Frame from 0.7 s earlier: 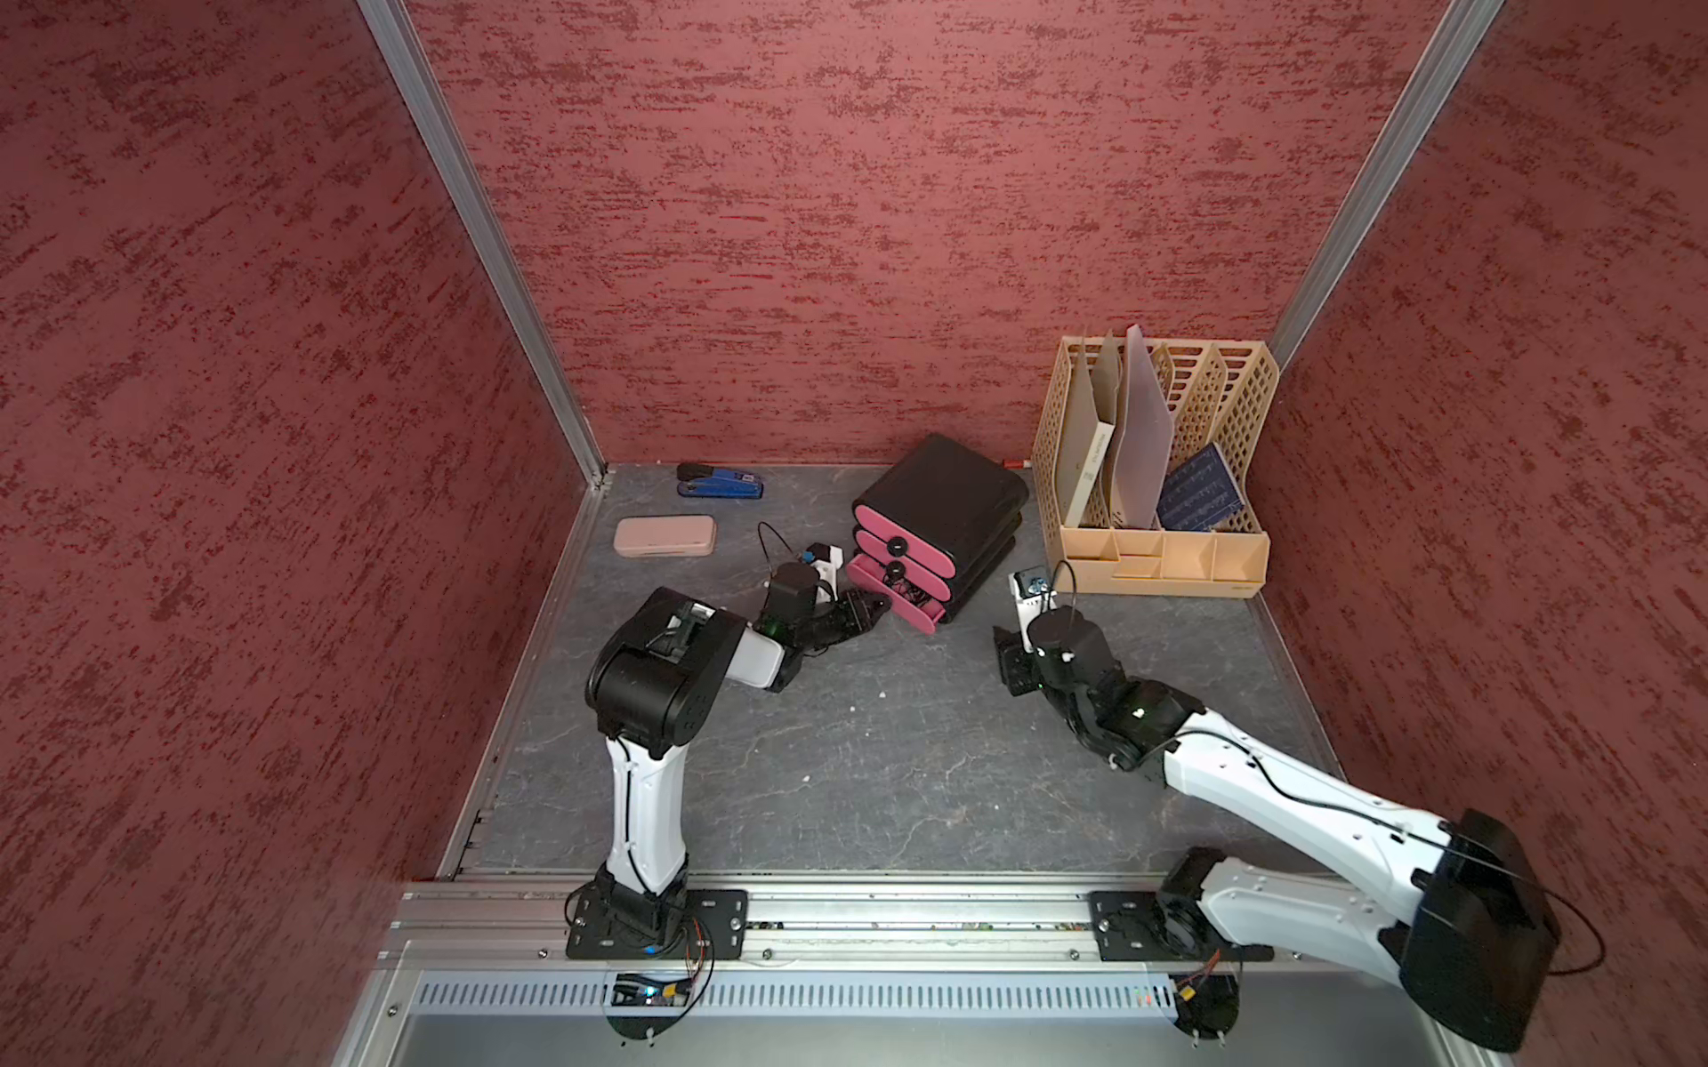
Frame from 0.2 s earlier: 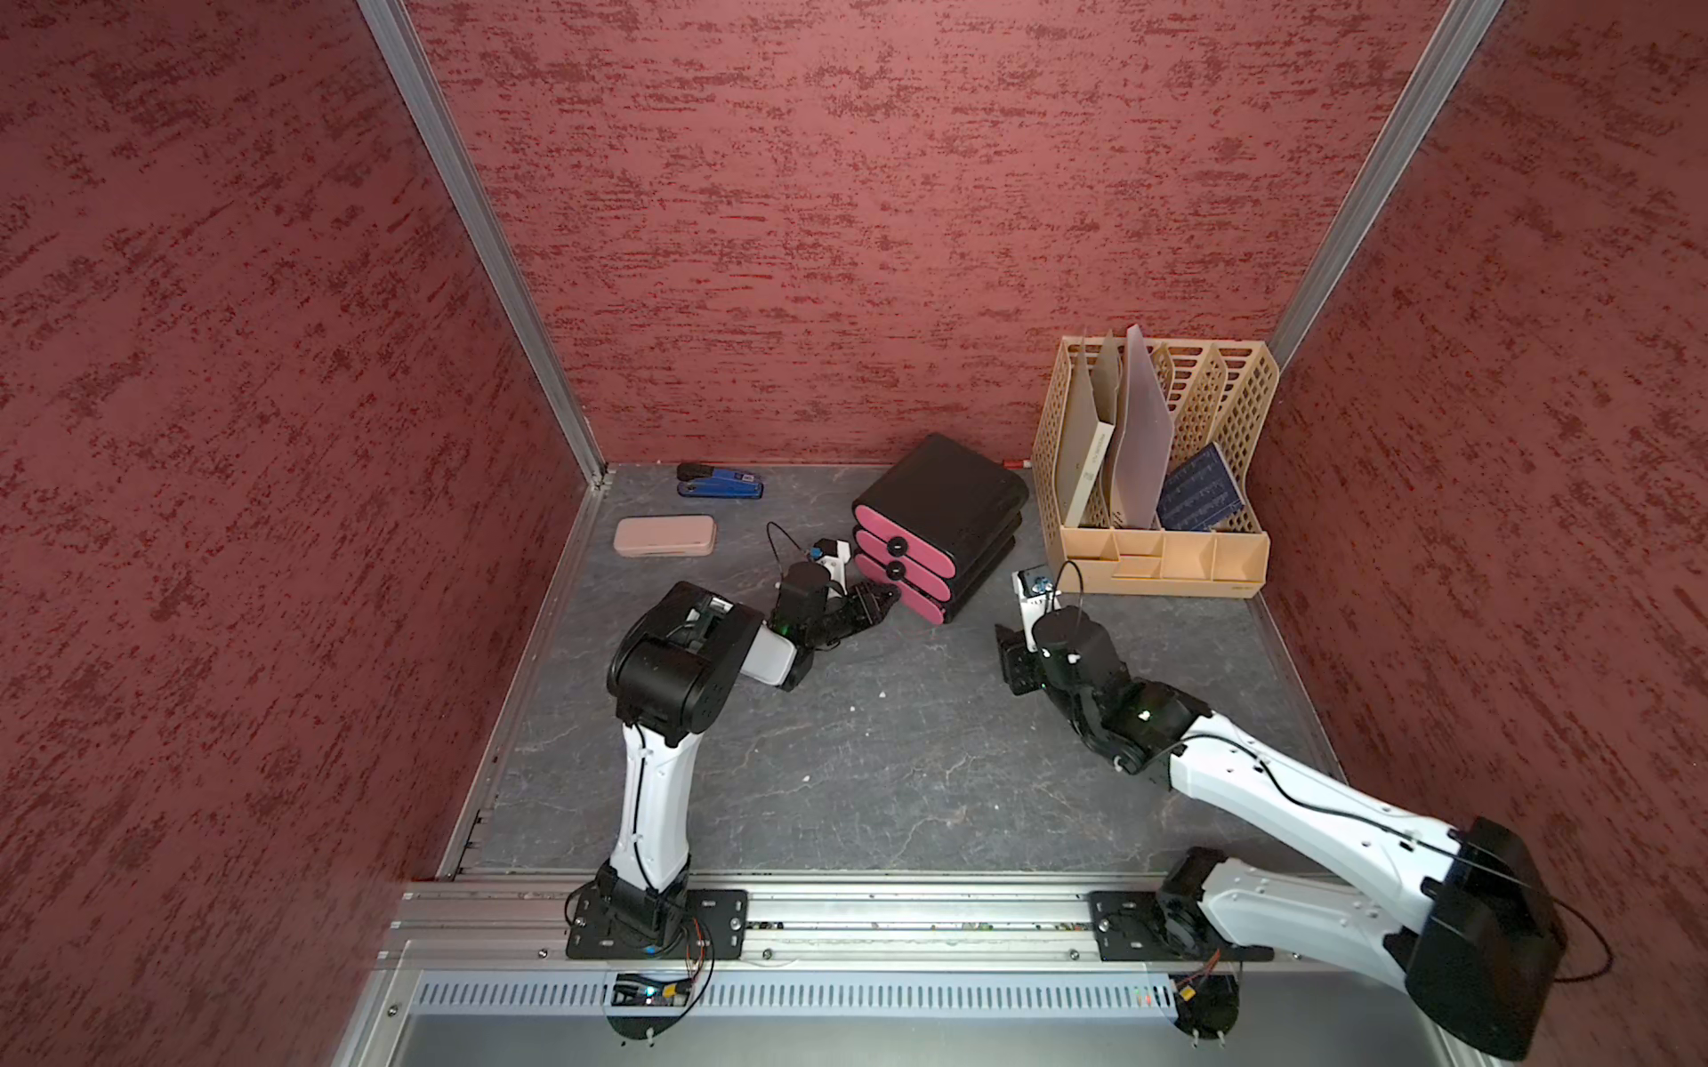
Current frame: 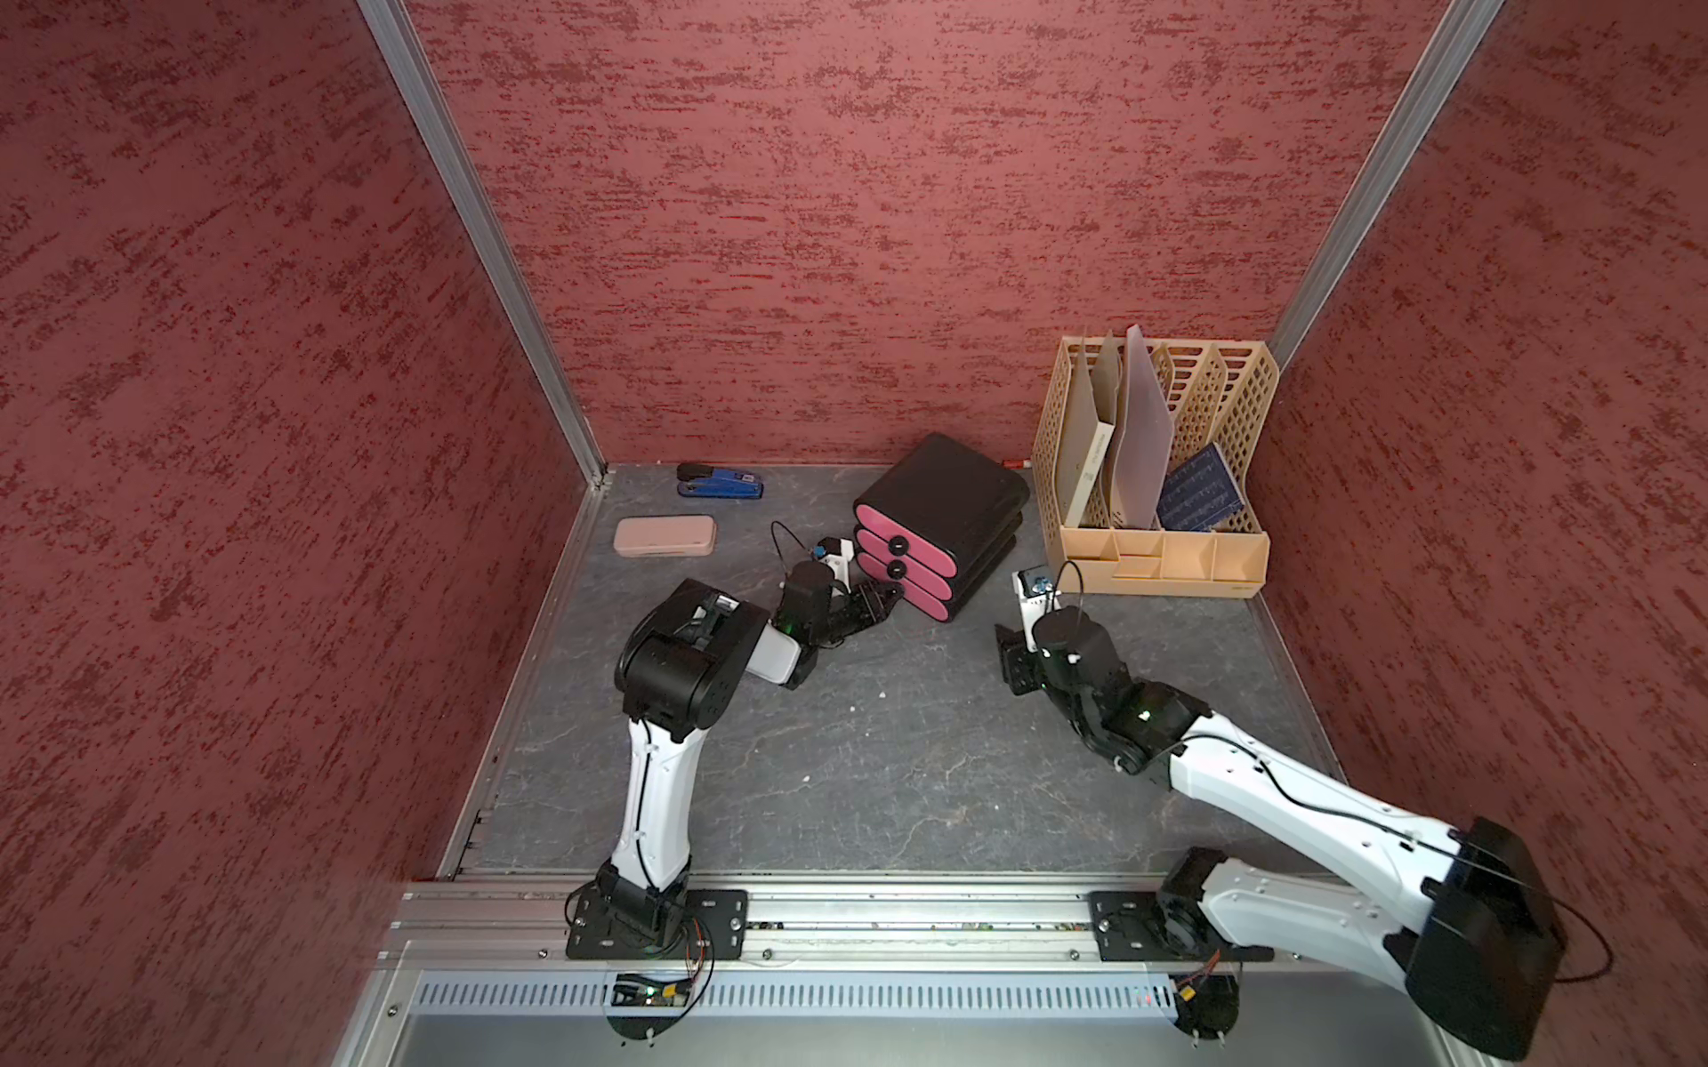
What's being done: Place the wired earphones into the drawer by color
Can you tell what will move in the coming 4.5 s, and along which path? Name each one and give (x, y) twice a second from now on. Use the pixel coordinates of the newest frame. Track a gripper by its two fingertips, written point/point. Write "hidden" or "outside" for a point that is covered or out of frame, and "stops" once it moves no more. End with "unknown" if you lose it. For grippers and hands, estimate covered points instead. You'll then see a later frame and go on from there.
robot's left gripper: (891, 593)/(901, 589) (872, 594)/(898, 582) (776, 582)/(822, 567) (678, 609)/(747, 608) (653, 613)/(720, 608) (666, 617)/(726, 614) (675, 585)/(737, 585) stops
robot's right gripper: (998, 628)/(1038, 617) (998, 631)/(1038, 619) (1008, 623)/(1062, 613) (1071, 611)/(1143, 620) (1096, 623)/(1169, 632) (1093, 613)/(1163, 617) (1097, 605)/(1163, 612) stops

